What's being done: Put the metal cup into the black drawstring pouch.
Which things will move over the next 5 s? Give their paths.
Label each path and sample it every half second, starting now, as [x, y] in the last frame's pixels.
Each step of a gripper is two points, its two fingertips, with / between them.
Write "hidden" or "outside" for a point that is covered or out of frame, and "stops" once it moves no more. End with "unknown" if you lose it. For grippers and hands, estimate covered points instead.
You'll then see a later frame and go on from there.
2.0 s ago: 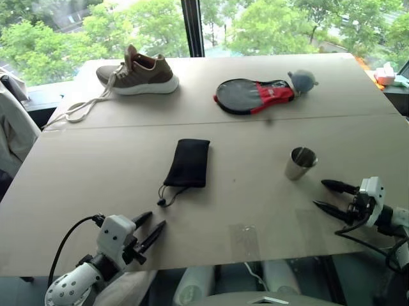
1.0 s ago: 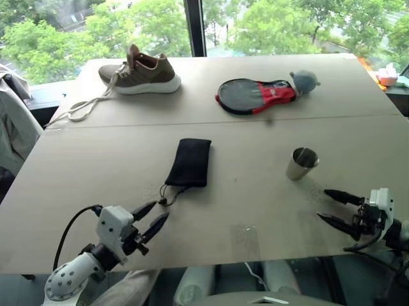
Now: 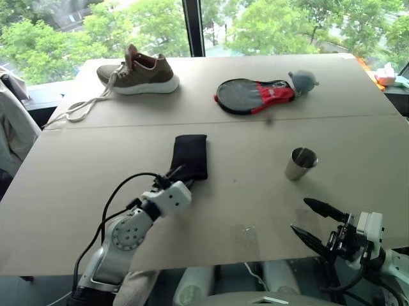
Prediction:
black drawstring pouch: [189, 158] [189, 156] [187, 147] [195, 133] [196, 123] [212, 119] [215, 117] [207, 108] [208, 103] [215, 113] [231, 122]
metal cup: [301, 164] [301, 164] [301, 164] [303, 164] [311, 170] [268, 109] [239, 113] [243, 125] [244, 105] [246, 111] hidden
left gripper: [183, 166]/[194, 180] [183, 161]/[193, 176] [187, 154]/[190, 159] [194, 131]/[196, 134] [197, 113]/[200, 117] [214, 105]/[217, 110] [218, 107]/[221, 111] [226, 106]/[230, 110] [234, 110]/[236, 114] [242, 113]/[245, 117] [256, 112]/[259, 115]
right gripper: [304, 200]/[290, 225] [303, 201]/[290, 227] [302, 196]/[289, 223] [309, 145]/[295, 171] [316, 169]/[302, 178] [272, 115]/[254, 120] [243, 121]/[229, 126] [244, 130]/[234, 137] [245, 110]/[235, 119] [245, 118]/[239, 125] [243, 133]/[237, 140]

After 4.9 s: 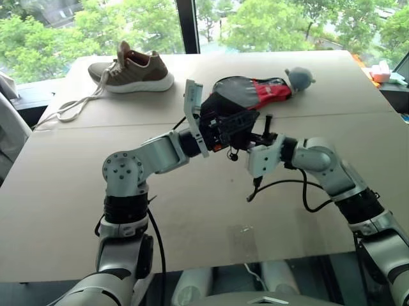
black drawstring pouch: [228, 119] [243, 133] [252, 139] [247, 123] [259, 122] [254, 120] [252, 119] [249, 119] [234, 116] [257, 101] [244, 115]
left gripper: [256, 111]/[259, 115] [256, 114]/[259, 118] [249, 117]/[252, 120] [247, 102]/[249, 106] [246, 102]/[249, 106] [246, 101]/[249, 105] [246, 101]/[249, 105] [245, 100]/[248, 104] [239, 95]/[243, 99] [248, 82]/[260, 87] [258, 60]/[275, 71]
right gripper: [242, 134]/[236, 140] [251, 129]/[244, 139] [265, 130]/[248, 161] [275, 144]/[265, 170] [252, 155]/[241, 171] [243, 154]/[239, 160] [244, 153]/[238, 159] [249, 144]/[247, 148] [285, 97]/[282, 103] [289, 25]/[284, 32] [284, 11]/[280, 19]

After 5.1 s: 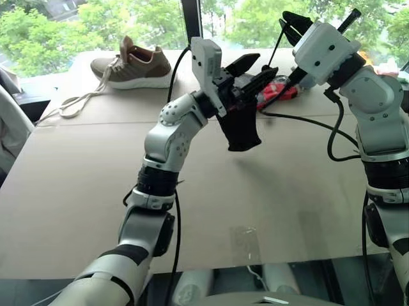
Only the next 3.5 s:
black drawstring pouch: [240, 119] [254, 105] [252, 114] [250, 115] [253, 118] [286, 104] [267, 98] [252, 168]
left gripper: [259, 55]/[278, 68] [273, 59]/[279, 65] [269, 60]/[280, 66] [267, 71]/[277, 77] [264, 89]/[271, 94] [251, 111]/[264, 122] [223, 100]/[236, 109] [141, 123]/[153, 124]
right gripper: [283, 12]/[279, 20] [276, 15]/[271, 22] [270, 15]/[266, 22] outside outside outside outside [320, 85]/[314, 94]

